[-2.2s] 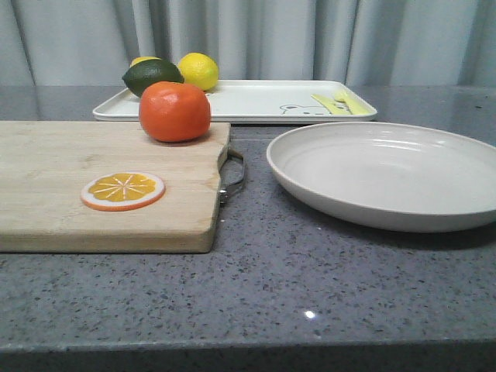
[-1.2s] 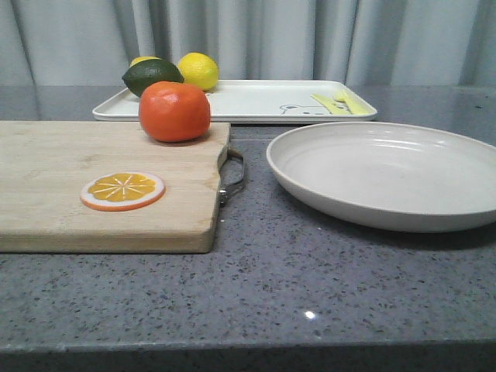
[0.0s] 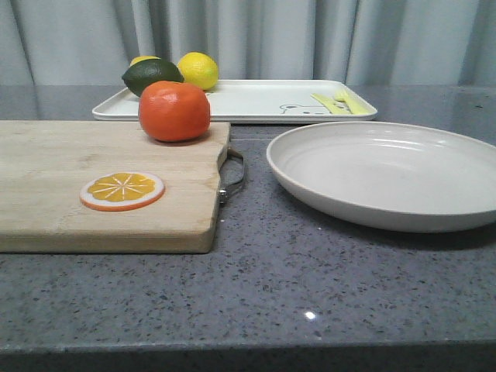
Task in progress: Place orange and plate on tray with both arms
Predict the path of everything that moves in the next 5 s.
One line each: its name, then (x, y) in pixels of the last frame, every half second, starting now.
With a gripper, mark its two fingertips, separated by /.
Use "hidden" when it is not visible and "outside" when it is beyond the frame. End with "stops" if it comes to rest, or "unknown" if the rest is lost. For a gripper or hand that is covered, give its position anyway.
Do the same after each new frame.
whole orange: (174, 112) (174, 112) (174, 112) (174, 112) (174, 112) (174, 112) (168, 110) (206, 78) (264, 95) (324, 125) (373, 149)
robot's left gripper: outside outside outside outside (74, 20)/(133, 8) (141, 81)/(194, 73) (151, 100)/(196, 94) (180, 77)/(218, 70) (329, 105)/(379, 100) (355, 124)/(411, 122) (362, 112)/(435, 104)

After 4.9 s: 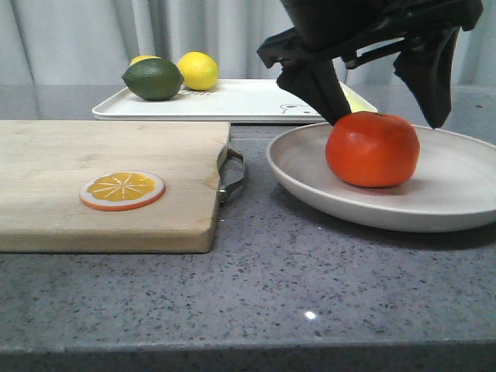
whole orange: (373, 149) (373, 149) (373, 149) (373, 149) (373, 149) (372, 149) (353, 130) (311, 92) (257, 46) (245, 62) (240, 77)
round white plate: (391, 175) (391, 175) (391, 175) (391, 175) (391, 175) (391, 175) (382, 152) (339, 110) (277, 64) (261, 76) (256, 90)
robot's left gripper: (359, 120)/(431, 114) (345, 43)/(386, 32) outside outside outside outside outside outside outside outside outside
robot's right gripper: outside outside outside outside (490, 138)/outside (490, 165)/outside (487, 148)/(494, 149) (427, 84)/(430, 86) (356, 61)/(358, 62) (328, 77)/(330, 78) (324, 87)/(326, 88)

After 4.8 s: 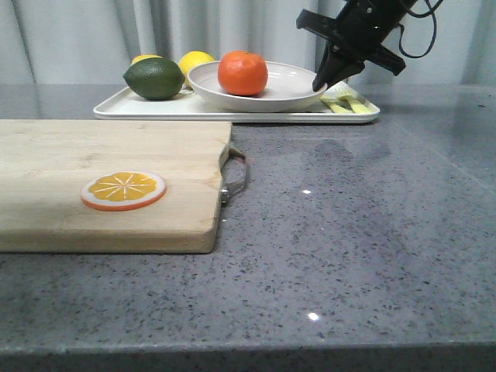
whole orange: (243, 74) (236, 81) (233, 83) stops
robot's right gripper: (324, 88)/(326, 89) (319, 89)/(329, 94) (335, 58)/(341, 61) outside outside outside stops

